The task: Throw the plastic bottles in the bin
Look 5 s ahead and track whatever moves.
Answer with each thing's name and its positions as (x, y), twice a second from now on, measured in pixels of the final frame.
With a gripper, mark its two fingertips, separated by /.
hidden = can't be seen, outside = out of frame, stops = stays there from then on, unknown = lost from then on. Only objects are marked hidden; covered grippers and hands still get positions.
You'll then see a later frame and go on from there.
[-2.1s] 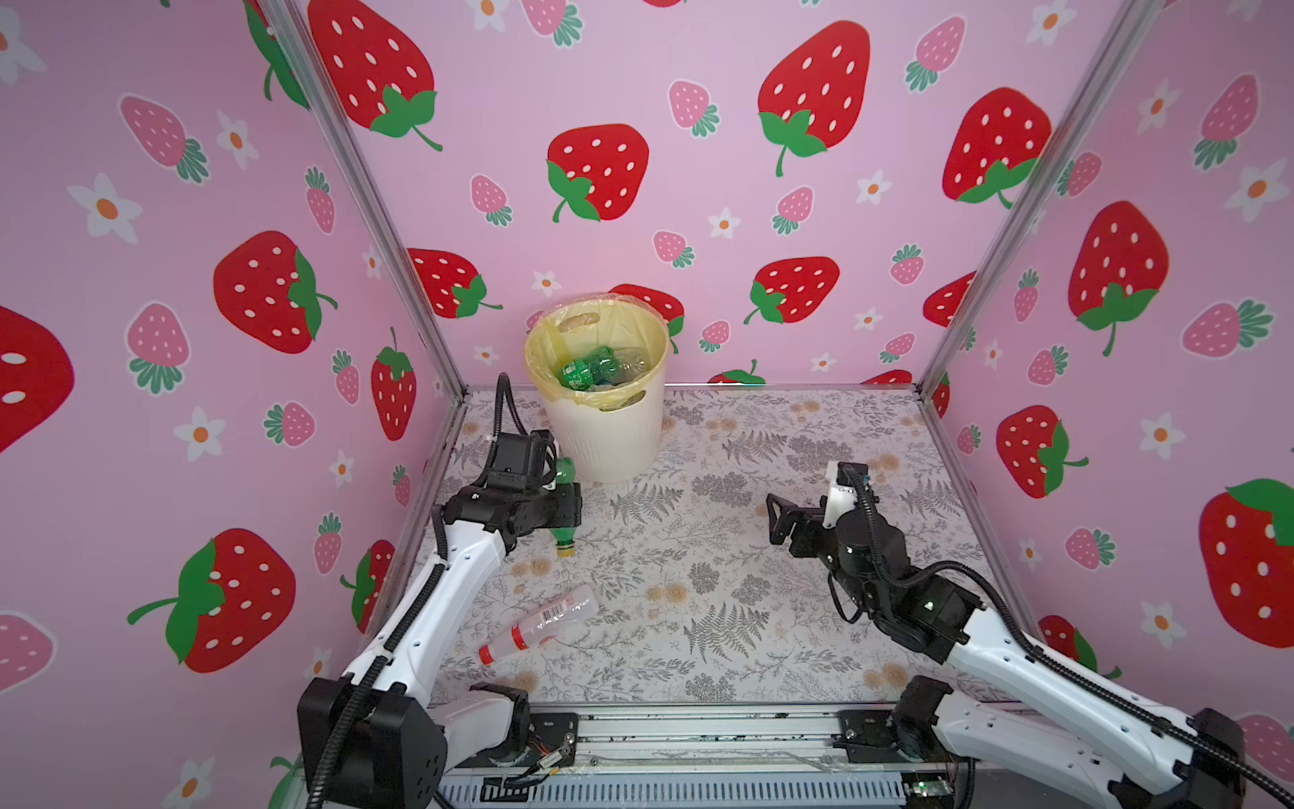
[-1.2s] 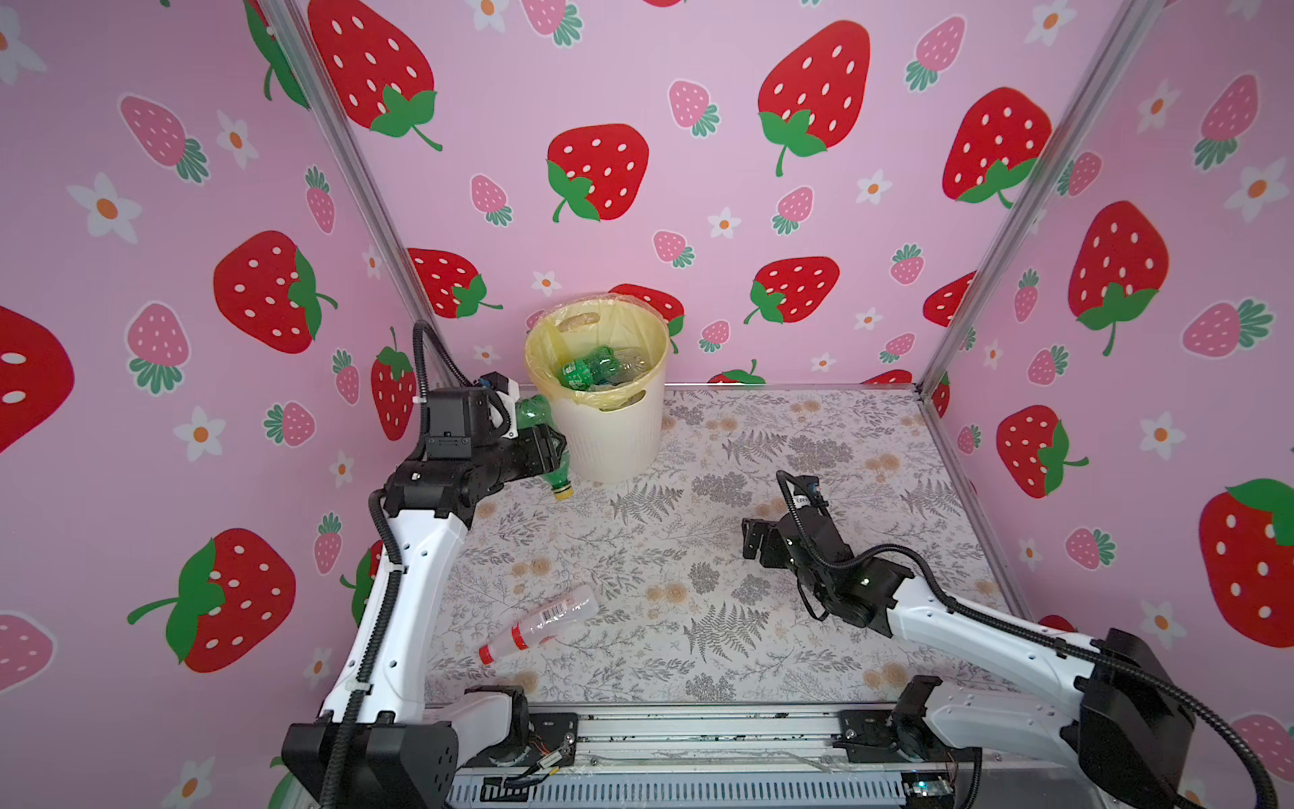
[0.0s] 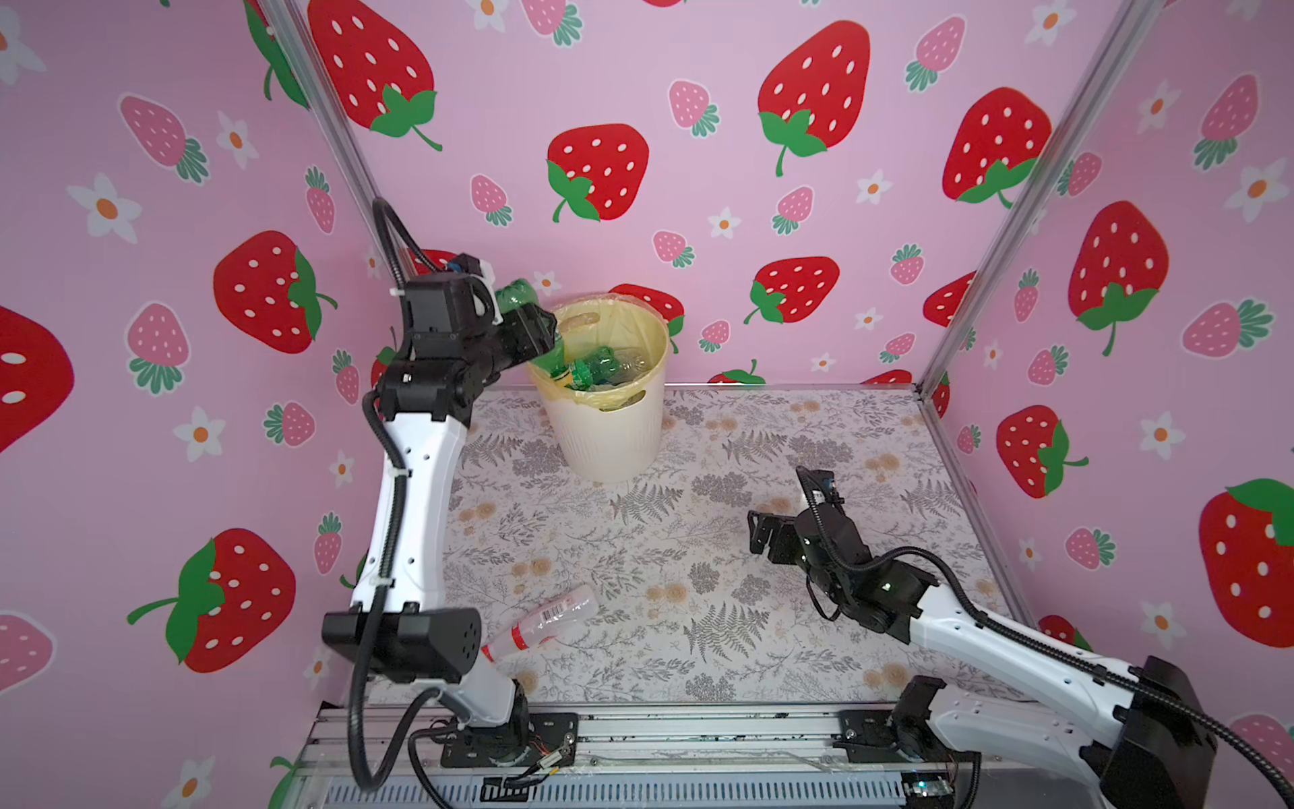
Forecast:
green plastic bottle: (532, 328) (587, 365) stops
clear bottle with red cap: (544, 623) (544, 623) (544, 623) (544, 623) (544, 623) (544, 623) (544, 623) (544, 625) (544, 629) (573, 609) (621, 578)
robot's left gripper: (521, 334)/(556, 319) (520, 316)/(569, 294) (504, 373)/(554, 348) (498, 443)/(546, 416) (488, 478)/(532, 447) (490, 511)/(529, 475) stops
robot's right gripper: (753, 512)/(797, 521) (758, 513)/(803, 524) (747, 516)/(793, 523) (702, 536)/(749, 522) (653, 565)/(692, 527) (602, 604)/(620, 546) (571, 636)/(574, 577) (561, 639)/(560, 583) (565, 637)/(562, 597) (585, 633)/(584, 604) (641, 597)/(651, 569)

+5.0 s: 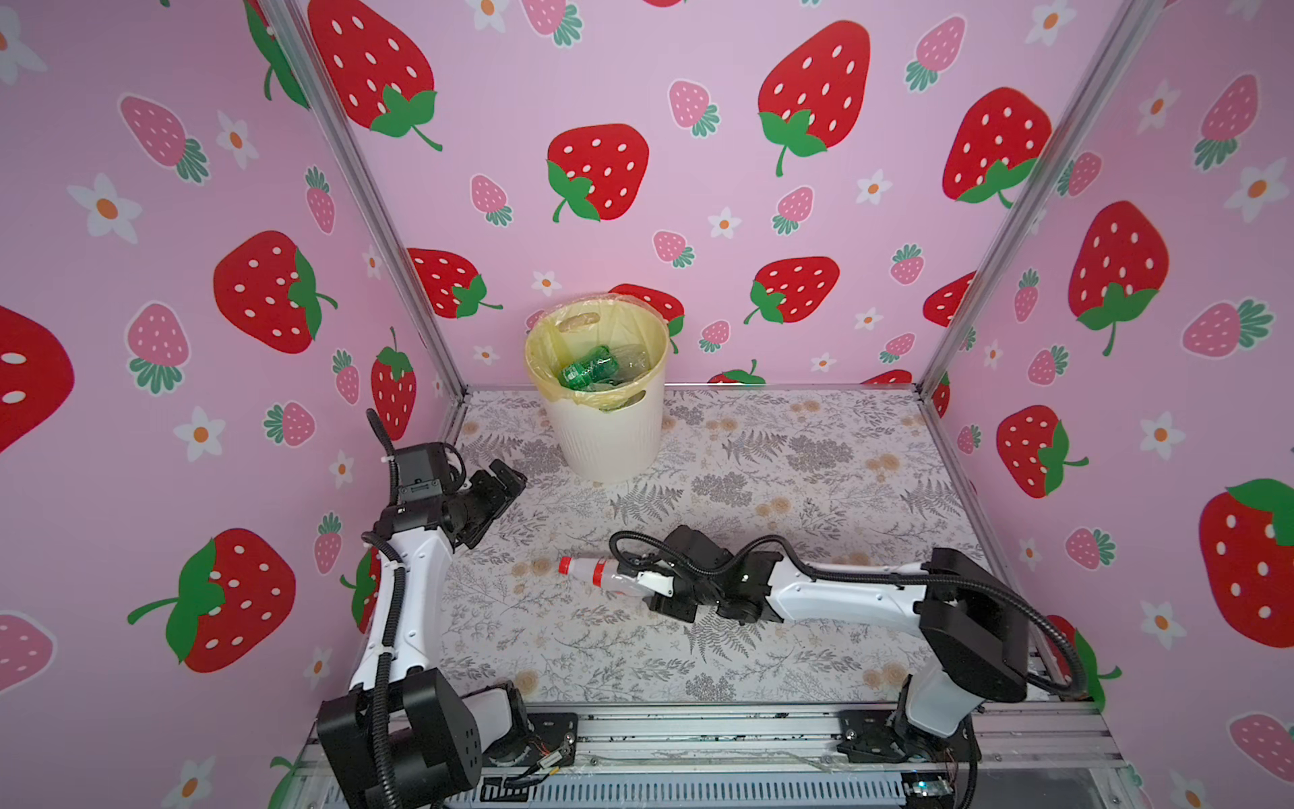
clear bottle with red cap: (621, 578) (632, 463) (635, 391) (645, 385) (645, 368) (637, 352) (633, 342) stops
robot's left gripper: (492, 517)/(524, 478) (497, 515)/(528, 477) (499, 512)/(529, 473) (500, 511)/(530, 473) (503, 508)/(532, 470) (502, 507)/(531, 469) (502, 507)/(531, 469) (503, 509)/(531, 471) (476, 521)/(510, 481) (468, 525)/(513, 493) (483, 523)/(532, 505)
robot's right gripper: (641, 597)/(651, 569) (643, 499)/(666, 479) (640, 412)/(669, 399) (672, 443)/(700, 432) (653, 407)/(683, 399) (630, 345)/(682, 333) (642, 343)/(696, 331) (694, 380)/(747, 371) (781, 420)/(832, 421) (821, 465)/(871, 472) (854, 494)/(906, 504)

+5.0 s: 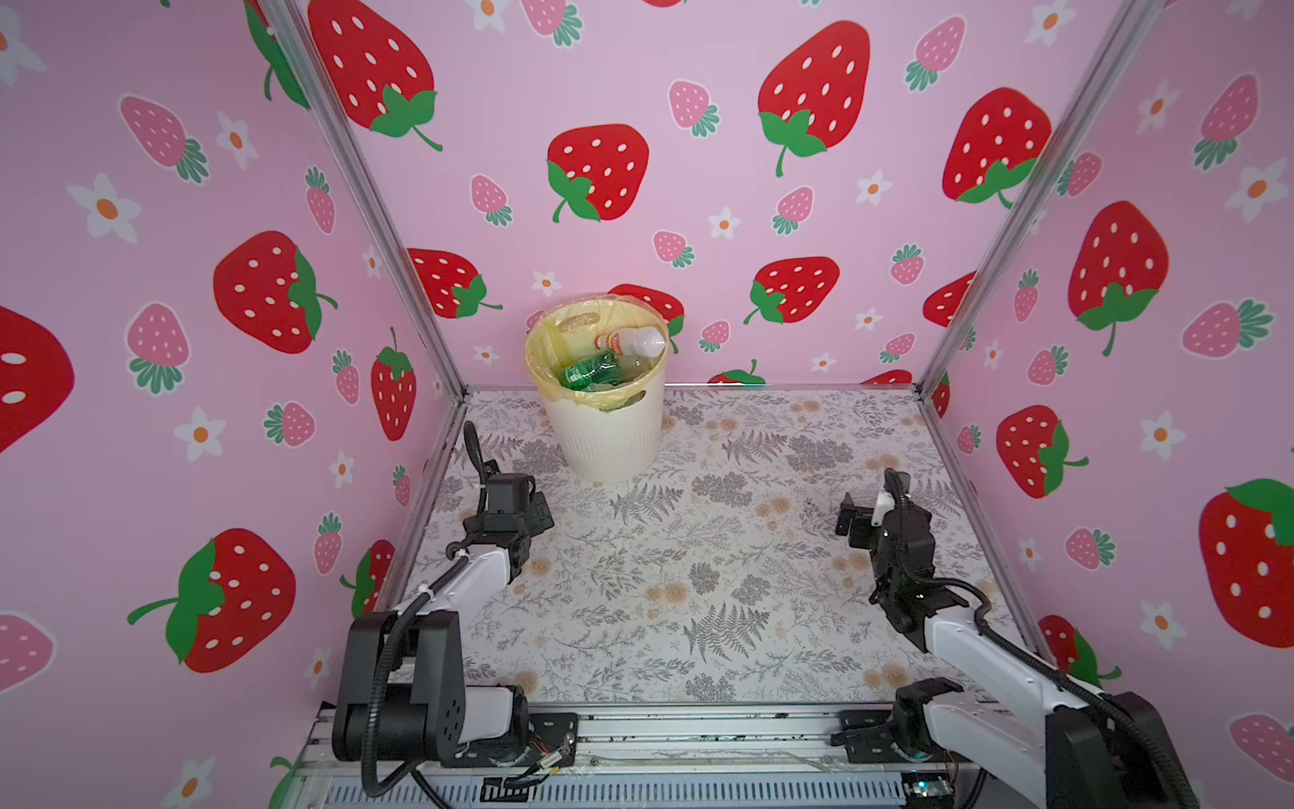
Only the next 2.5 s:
robot's left gripper: (483, 523)/(532, 505) (503, 505)/(552, 497) stops
robot's right gripper: (854, 494)/(906, 504) (884, 493)/(937, 511) (881, 500)/(933, 517) (861, 511)/(912, 519) (858, 486)/(908, 489) (856, 487)/(906, 490)

